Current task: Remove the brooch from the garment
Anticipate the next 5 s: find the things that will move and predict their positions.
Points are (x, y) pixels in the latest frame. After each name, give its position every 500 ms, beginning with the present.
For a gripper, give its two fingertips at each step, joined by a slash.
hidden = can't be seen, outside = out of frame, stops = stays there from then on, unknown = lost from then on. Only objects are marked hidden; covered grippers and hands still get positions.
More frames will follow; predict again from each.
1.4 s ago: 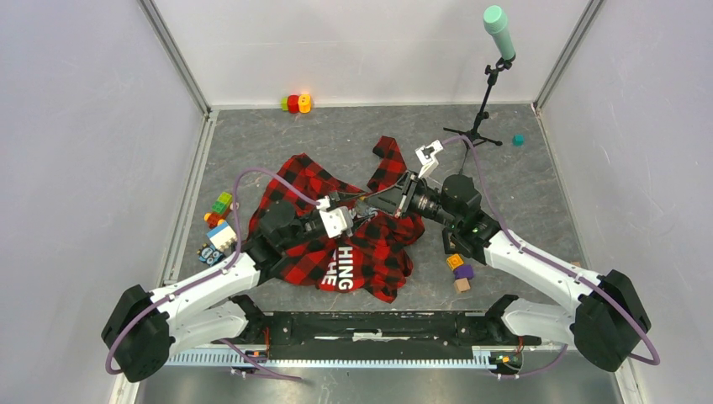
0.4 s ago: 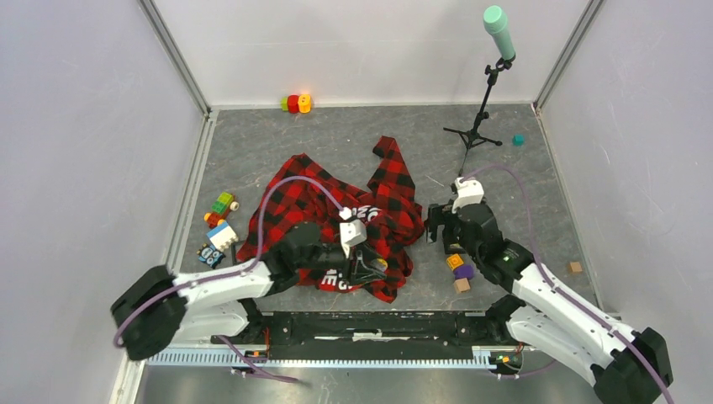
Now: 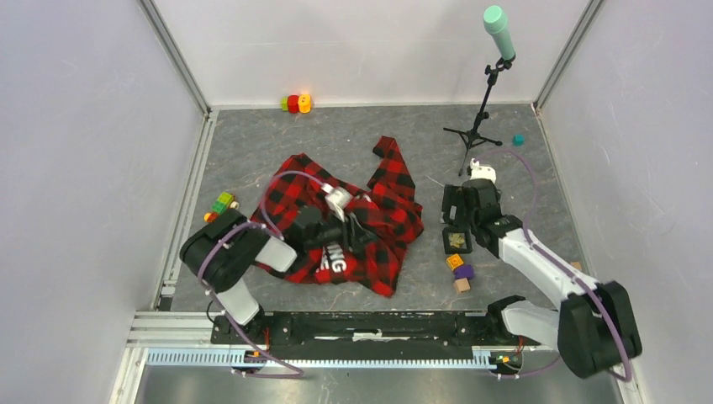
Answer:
black square frame with clear window: (452, 203) (451, 203) (450, 203) (450, 203) (437, 205) (425, 206) (417, 206) (409, 206) (402, 205) (396, 203) (389, 202)
robot's left gripper: (369, 230)/(377, 235) (338, 190)/(348, 195) (354, 205)/(364, 215) (350, 207)/(362, 219) (351, 209)/(365, 224) (359, 206)/(373, 232) (388, 194)/(397, 223) (402, 194)/(409, 223) (406, 196)/(411, 221) (404, 198)/(405, 216) (392, 192)/(390, 198)
robot's right gripper: (446, 211)/(477, 214) (443, 201)/(472, 206) (446, 206)/(472, 213) (445, 208)/(468, 214) (434, 203)/(455, 209) (409, 218)/(421, 231) (412, 202)/(414, 219) (410, 200)/(410, 217) (408, 201)/(408, 217) (408, 201)/(410, 219) (399, 209)/(409, 195)

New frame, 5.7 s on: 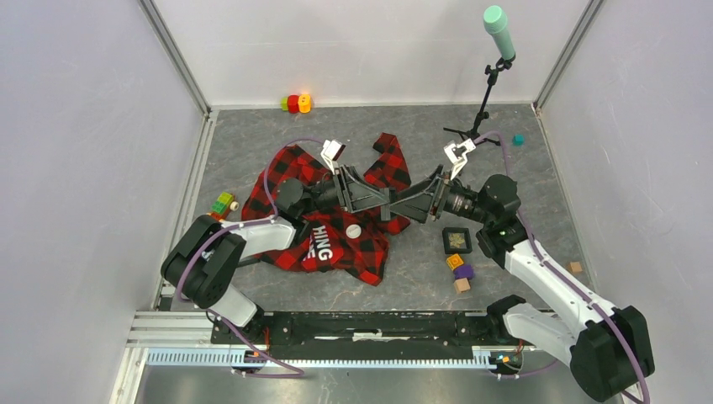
black square frame with clear window: (387, 204) (387, 204) (387, 204) (387, 204) (387, 204) (385, 200) (388, 199) (391, 198) (391, 198) (401, 198) (414, 199)
robot's left gripper: (393, 197)/(390, 198) (393, 197)/(391, 198) (393, 197)/(391, 198) (392, 194)/(389, 197) (392, 193)/(387, 197) (386, 189)/(383, 194) (377, 193)/(384, 196) (377, 192)/(384, 195) (379, 190)/(384, 193) (370, 190)/(379, 194) (341, 194)/(361, 201)
robot's right gripper: (389, 206)/(395, 196) (386, 207)/(393, 200) (387, 207)/(391, 203) (388, 206)/(389, 202) (391, 206)/(389, 202) (394, 197)/(401, 190) (390, 205)/(406, 193) (401, 202)/(412, 196) (402, 205)/(404, 203) (407, 203)/(408, 203) (430, 203)/(431, 202)

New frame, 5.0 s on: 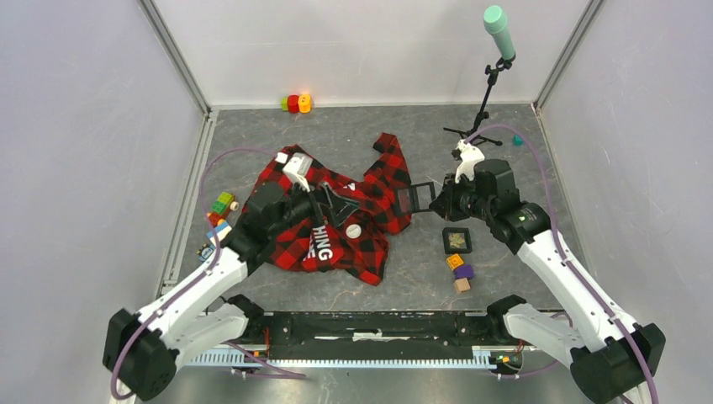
black square frame with clear window: (416, 199) (427, 214) (431, 229) (431, 235) (430, 239) stops
robot's left gripper: (336, 195)/(357, 201) (337, 218)/(360, 226) (343, 223)/(361, 230) (346, 224)/(363, 234) (343, 223)/(356, 231) (331, 215)/(343, 220) (337, 225)/(355, 235) (335, 224)/(346, 231) (338, 222)/(338, 222) (332, 216)/(338, 218) (332, 225)/(348, 236)
robot's right gripper: (432, 204)/(433, 204) (455, 224)/(456, 223) (453, 235)/(454, 235) (452, 237)/(454, 237) (451, 240)/(453, 240) (449, 241)/(451, 241) (449, 241)/(450, 240) (444, 239)/(451, 237) (433, 240)/(449, 235) (431, 238)/(450, 232) (421, 240)/(445, 229)

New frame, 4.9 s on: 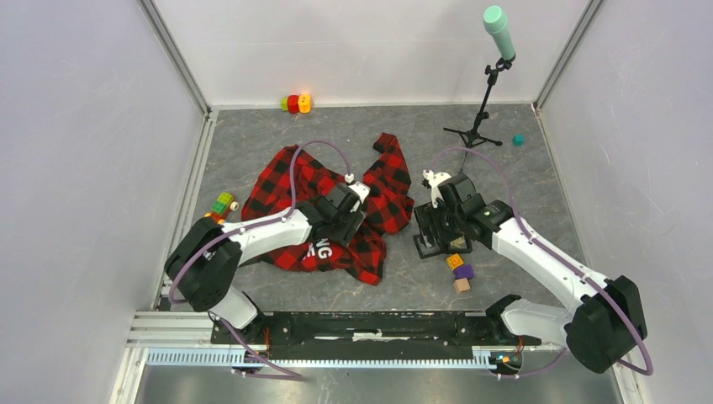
small round brooch: hidden hidden hidden (364, 203) (362, 204) (362, 204) (361, 204) (362, 215) (368, 235) hidden (353, 256)
robot's left gripper: (332, 225)/(348, 235) (336, 219)/(346, 224) (353, 218)/(360, 217) (364, 212)/(366, 208) (363, 214)/(364, 210) (364, 213)/(363, 209) (364, 214)/(363, 210) (361, 219)/(362, 209) (306, 203)/(326, 199) (297, 224)/(321, 218) (316, 242)/(342, 247)
robot's right gripper: (422, 239)/(445, 229) (409, 231)/(431, 220) (382, 221)/(392, 203) (379, 234)/(386, 204) (359, 221)/(370, 191) (355, 219)/(364, 195) (354, 216)/(362, 198) (352, 213)/(359, 198) (363, 256)/(369, 245) (346, 262)/(361, 241) (361, 249)/(378, 226)

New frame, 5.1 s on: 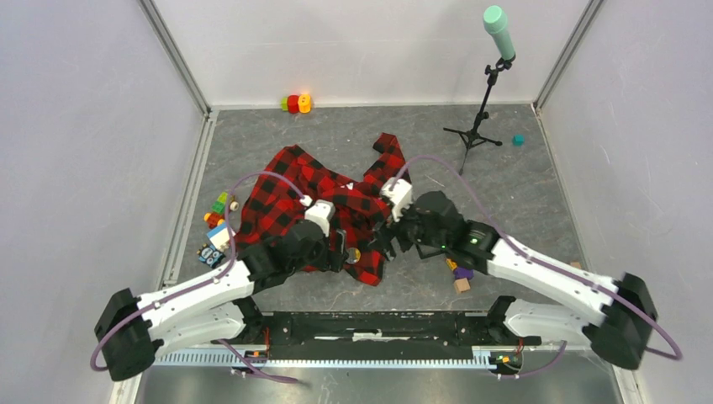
robot's left gripper: (321, 245)/(346, 253) (330, 248)/(355, 259) (334, 249)/(361, 262) (339, 251)/(362, 263) (346, 246)/(364, 255) (345, 246)/(362, 253) (346, 250)/(362, 257) (345, 253)/(357, 259) (356, 246)/(368, 252) (392, 239)/(400, 250) (412, 235)/(417, 247)
robot's right gripper: (370, 244)/(388, 221) (390, 237)/(414, 217) (399, 236)/(425, 217) (402, 237)/(428, 218) (403, 238)/(429, 220) (403, 238)/(429, 219) (403, 239)/(429, 220) (403, 240)/(428, 221) (406, 238)/(432, 221) (424, 220)/(454, 208) (446, 205)/(481, 198)

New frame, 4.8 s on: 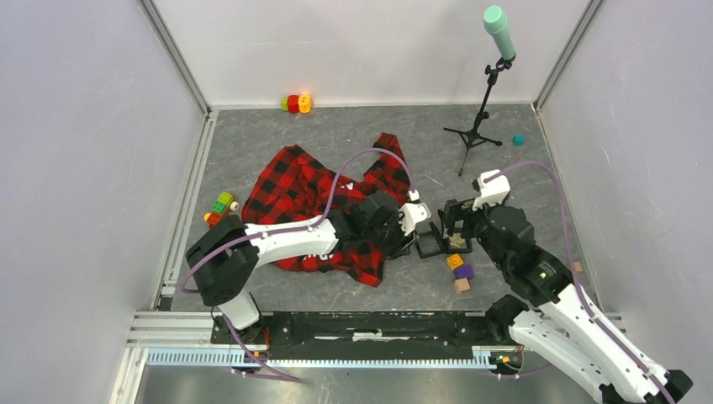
robot's left gripper: (404, 239)/(410, 252) (415, 236)/(420, 249) (420, 236)/(425, 248) (424, 235)/(429, 247) (428, 236)/(432, 248) (424, 232)/(433, 254) (403, 232)/(415, 253) (392, 235)/(402, 244) (401, 247)/(402, 248) (405, 248)/(406, 249) (409, 247)/(409, 247)
robot's right gripper: (440, 209)/(473, 200) (450, 203)/(484, 197) (449, 204)/(484, 198) (449, 206)/(483, 199) (448, 207)/(483, 200) (447, 209)/(481, 202) (440, 228)/(461, 222) (434, 234)/(442, 230) (436, 232)/(441, 230) (434, 236)/(434, 236) (431, 244)/(432, 243)

